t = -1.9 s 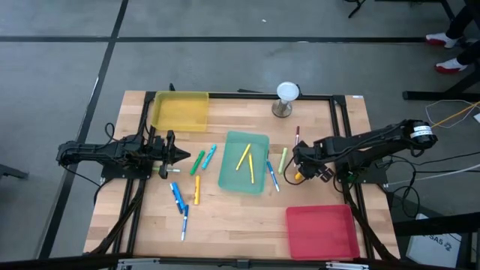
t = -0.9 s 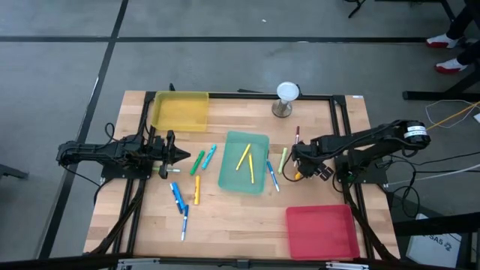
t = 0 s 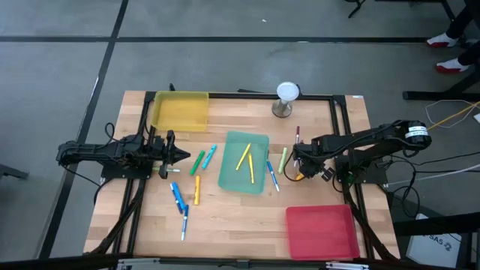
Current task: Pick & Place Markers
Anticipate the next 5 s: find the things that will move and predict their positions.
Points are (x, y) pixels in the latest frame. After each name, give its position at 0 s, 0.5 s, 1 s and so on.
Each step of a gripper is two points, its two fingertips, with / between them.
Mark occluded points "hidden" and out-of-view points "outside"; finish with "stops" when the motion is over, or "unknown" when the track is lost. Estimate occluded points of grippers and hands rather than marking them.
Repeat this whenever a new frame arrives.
orange marker: (307, 169) (305, 167) (298, 165) (293, 168) (300, 193) (315, 210) (331, 227) (335, 236) (324, 236) (310, 235) (303, 234)
robot's right gripper: (310, 170)/(308, 168) (310, 170)/(308, 168) (299, 166)/(297, 164) (293, 170)/(291, 168) (302, 192)/(299, 190) (318, 210)/(315, 209) (329, 220)/(326, 221) (333, 230)/(330, 230) (323, 230)/(320, 230) (309, 228)/(306, 228) (301, 228)/(298, 228)

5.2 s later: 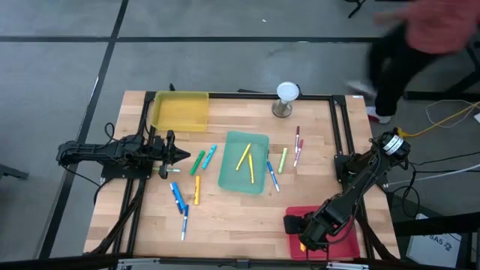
orange marker: (301, 233) (293, 234) stops
robot's right gripper: (302, 228)/(297, 228) (303, 227)/(292, 226) (285, 216)/(276, 209) (280, 188)/(274, 179) (286, 162)/(278, 156) (285, 156)/(277, 149) (286, 158)/(277, 153) (287, 159)/(279, 154) (290, 161)/(281, 157) (289, 162)/(281, 158) (289, 162)/(286, 160)

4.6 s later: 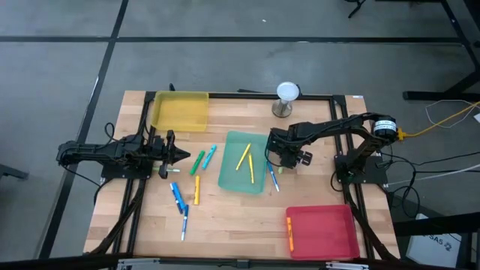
pale green marker: (283, 160) (284, 160) (286, 160) (289, 160) (295, 165) (300, 189) (303, 213) (307, 232) stops
robot's right gripper: (289, 162)/(282, 159) (289, 162)/(286, 161) (289, 162)/(286, 161) (290, 160)/(287, 159) (297, 168)/(295, 167) (300, 186)/(297, 185) (303, 208)/(300, 208) (305, 229)/(302, 230) (303, 230)/(300, 231) (306, 227)/(303, 227) (313, 231)/(302, 231)

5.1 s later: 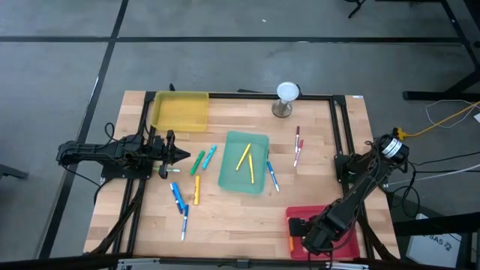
robot's right gripper: (313, 230)/(301, 230) (307, 230)/(295, 225) (292, 206)/(284, 196) (284, 183)/(281, 171) (282, 179)/(283, 167) (279, 172)/(283, 162) (279, 166)/(286, 158) (280, 157)/(288, 150) (284, 152)/(293, 147) (292, 148)/(302, 146) (295, 137)/(305, 136)

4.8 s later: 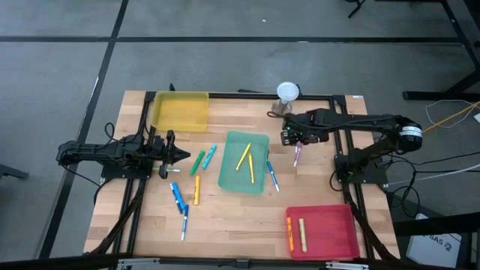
maroon-capped white marker: (297, 140) (297, 140) (297, 140) (297, 140) (297, 140) (297, 140) (297, 140) (297, 140) (297, 139) (294, 138) (285, 132)
pink-capped marker: (299, 153) (299, 153) (299, 153) (299, 153) (299, 153) (299, 153) (299, 153) (300, 154) (304, 155) (310, 158) (316, 160)
robot's right gripper: (293, 141)/(304, 140) (294, 136)/(305, 135) (294, 132)/(304, 132) (295, 136)/(305, 136) (293, 136)/(303, 137) (294, 136)/(304, 136) (295, 136)/(305, 136) (297, 136)/(301, 136) (298, 135)/(300, 135) (292, 130)/(294, 130) (284, 126)/(285, 126)

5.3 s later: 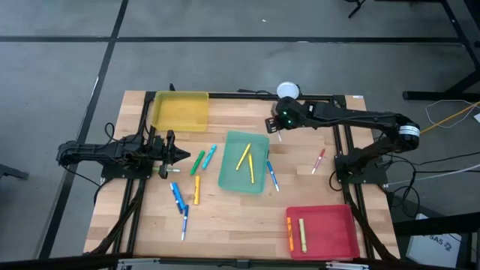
maroon-capped white marker: (277, 127) (264, 115) (256, 123) (251, 132) (249, 133) stops
pink-capped marker: (319, 161) (323, 164) (327, 167) stops
robot's left gripper: (191, 155)/(191, 156) (191, 155)/(191, 156) (191, 155)/(191, 156) (178, 141)/(177, 141) (173, 130)/(171, 133) (197, 113)/(196, 125) (225, 117)/(224, 128) (244, 119)/(243, 131) (250, 122)/(249, 132) (250, 125)/(250, 126) (250, 125)/(250, 126)
robot's right gripper: (274, 120)/(276, 120) (262, 111)/(263, 110) (254, 121)/(255, 120) (248, 130)/(249, 129) (246, 131)/(247, 129) (245, 129)/(246, 128) (243, 127)/(244, 125) (242, 131)/(243, 130) stops

